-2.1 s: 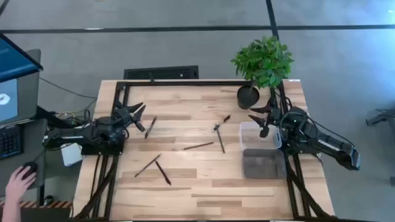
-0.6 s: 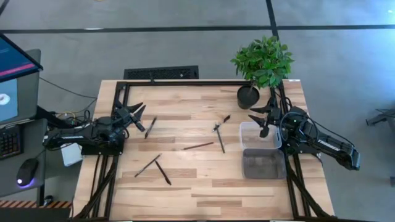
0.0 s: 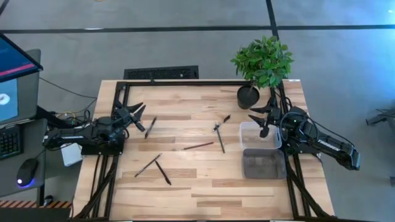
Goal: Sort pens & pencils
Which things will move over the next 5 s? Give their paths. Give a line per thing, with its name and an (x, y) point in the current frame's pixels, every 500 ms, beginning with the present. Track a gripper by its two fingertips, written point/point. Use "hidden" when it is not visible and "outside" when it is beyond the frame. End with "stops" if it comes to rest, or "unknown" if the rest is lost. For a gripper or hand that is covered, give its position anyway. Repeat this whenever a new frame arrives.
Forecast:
robot's right gripper: (248, 115)/(250, 109) (248, 115)/(250, 109) (248, 115)/(250, 109) (248, 115)/(250, 109) (249, 115)/(251, 106) (233, 118)/(233, 107) (223, 119)/(222, 110) (222, 125)/(221, 117) (221, 128)/(219, 120) stops

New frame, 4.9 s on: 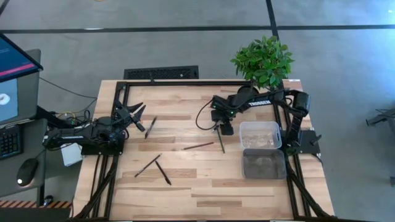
black and clear pen: (222, 123) (222, 123) (221, 121) (221, 120) hidden hidden hidden hidden (243, 122) (260, 137) (259, 138)
green pencil: (220, 139) (220, 139) (219, 136) (218, 134) (216, 133) (214, 132) stops
robot's right gripper: (220, 128)/(219, 120) (220, 127)/(219, 119) (220, 125)/(219, 121) (219, 124)/(219, 122) (217, 120)/(217, 118) (213, 116)/(213, 114) (211, 109)/(211, 107) (222, 113)/(222, 111) (241, 124)/(242, 122) (255, 137)/(256, 135) (253, 137)/(254, 135)

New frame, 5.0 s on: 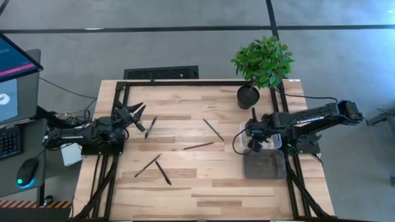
robot's right gripper: (253, 137)/(254, 135) (253, 138)/(255, 134) (232, 132)/(233, 127) (221, 127)/(223, 122) (215, 126)/(217, 121) (217, 132)/(219, 128) (216, 135)/(219, 130) (217, 138)/(219, 133) stops

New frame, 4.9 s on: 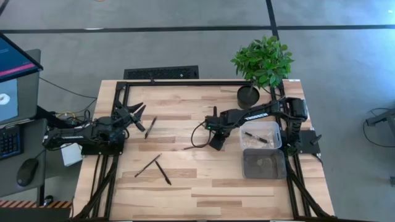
green pencil: (213, 131) (211, 133) (210, 133) (215, 129) (239, 141) (260, 151) (262, 159) (261, 163) (261, 168) stops
robot's right gripper: (218, 140)/(220, 136) (219, 137)/(220, 136) (219, 136)/(219, 135) (224, 135)/(225, 134) (253, 148)/(253, 147) (276, 162)/(277, 160) (277, 171)/(277, 169) (273, 172)/(274, 170) (273, 173)/(274, 171) (274, 171)/(275, 167) (263, 145)/(265, 140)

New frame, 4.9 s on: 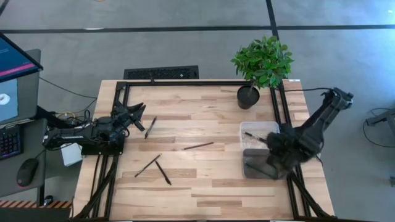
robot's right gripper: (267, 147)/(269, 142) (242, 136)/(242, 131) (224, 130)/(223, 125) (212, 137)/(210, 132) (209, 143)/(208, 139) (209, 147)/(208, 143) stops

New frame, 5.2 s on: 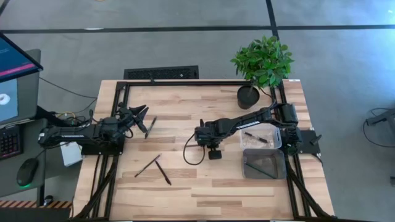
robot's right gripper: (209, 144)/(209, 143) (212, 146)/(212, 145) (212, 148)/(212, 146) (216, 149)/(216, 145) (217, 149)/(216, 142) (208, 146)/(206, 140) stops

